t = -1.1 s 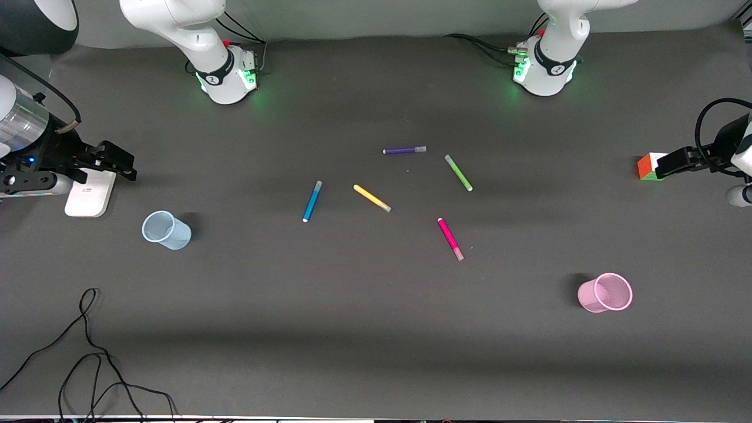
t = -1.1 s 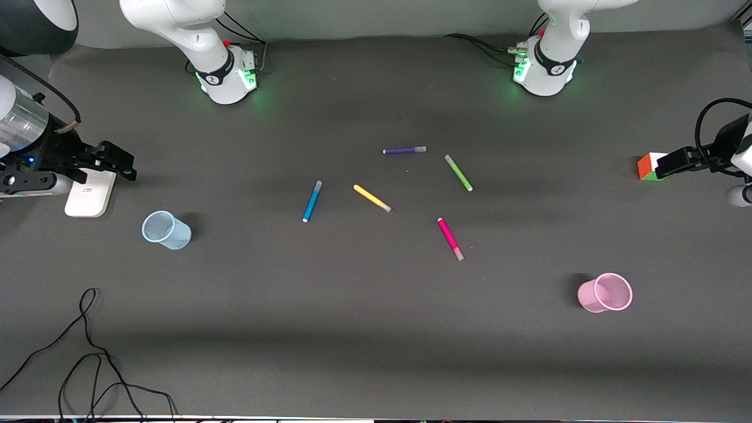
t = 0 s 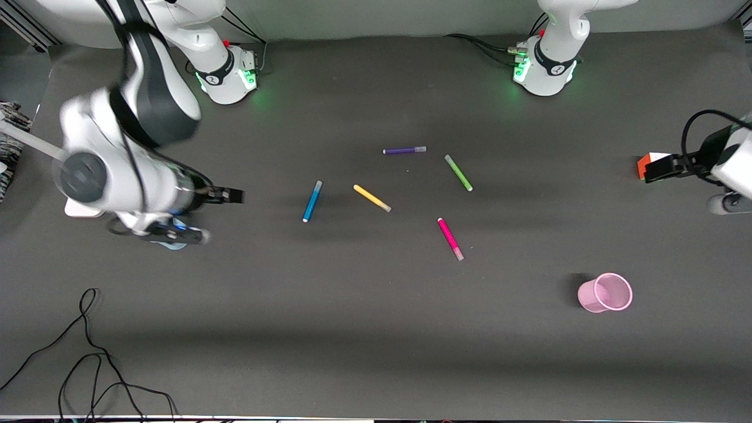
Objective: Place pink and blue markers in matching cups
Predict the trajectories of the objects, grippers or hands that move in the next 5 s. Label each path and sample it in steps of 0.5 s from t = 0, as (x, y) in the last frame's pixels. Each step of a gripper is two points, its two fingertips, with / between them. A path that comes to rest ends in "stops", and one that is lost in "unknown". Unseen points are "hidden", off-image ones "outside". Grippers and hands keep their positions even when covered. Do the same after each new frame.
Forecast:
blue marker: (313, 201) (313, 201) (313, 201) (314, 200) (308, 199) (252, 201) (191, 217) (146, 235) (146, 235) (158, 232) (167, 235)
pink marker: (450, 239) (450, 239) (450, 239) (450, 239) (450, 239) (450, 239) (450, 239) (465, 237) (538, 235) (604, 244) (607, 260)
robot's left gripper: (647, 179)/(695, 174) (587, 201)/(629, 201) (517, 223)/(554, 220) (469, 240)/(501, 229) (441, 246)/(466, 232) (430, 240)/(451, 228) (437, 236)/(446, 231) (449, 233)/(453, 230) (535, 225)/(541, 222) (599, 236)/(603, 233) (600, 255)/(603, 252)
robot's right gripper: (202, 196)/(238, 198) (268, 208)/(296, 217) (291, 216)/(317, 226) (307, 217)/(314, 220) (303, 214)/(308, 216) (238, 221)/(245, 222) (159, 229)/(167, 228) (127, 249)/(135, 248) (134, 245)/(141, 243) (144, 240)/(153, 238) (126, 240)/(160, 232)

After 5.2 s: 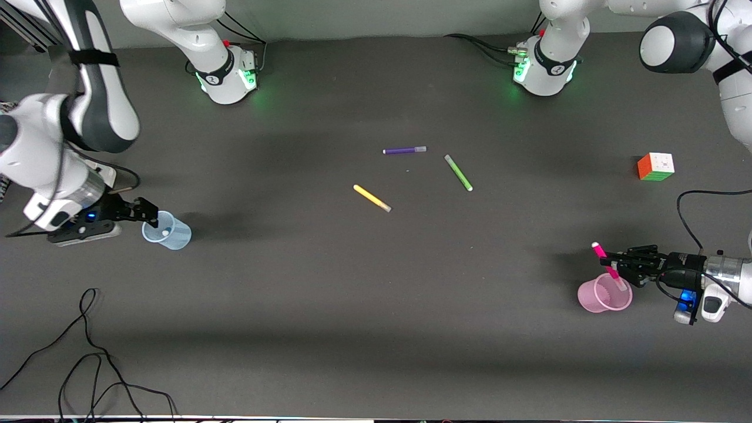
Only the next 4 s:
pink marker: (609, 267) (607, 274) (604, 276) (604, 281) (604, 290) stops
robot's left gripper: (601, 261)/(603, 257) (600, 270)/(602, 266) (596, 272)/(598, 269) (595, 273)/(597, 269) (594, 278)/(601, 265) (595, 274)/(613, 259) (587, 228)/(627, 224) (606, 181)/(651, 177) (628, 177)/(674, 175)
robot's right gripper: (118, 231)/(154, 225) (101, 211)/(141, 207) (80, 176)/(123, 172) (98, 175)/(139, 173) (100, 173)/(142, 170) (103, 173)/(144, 171) (105, 175)/(146, 173) stops

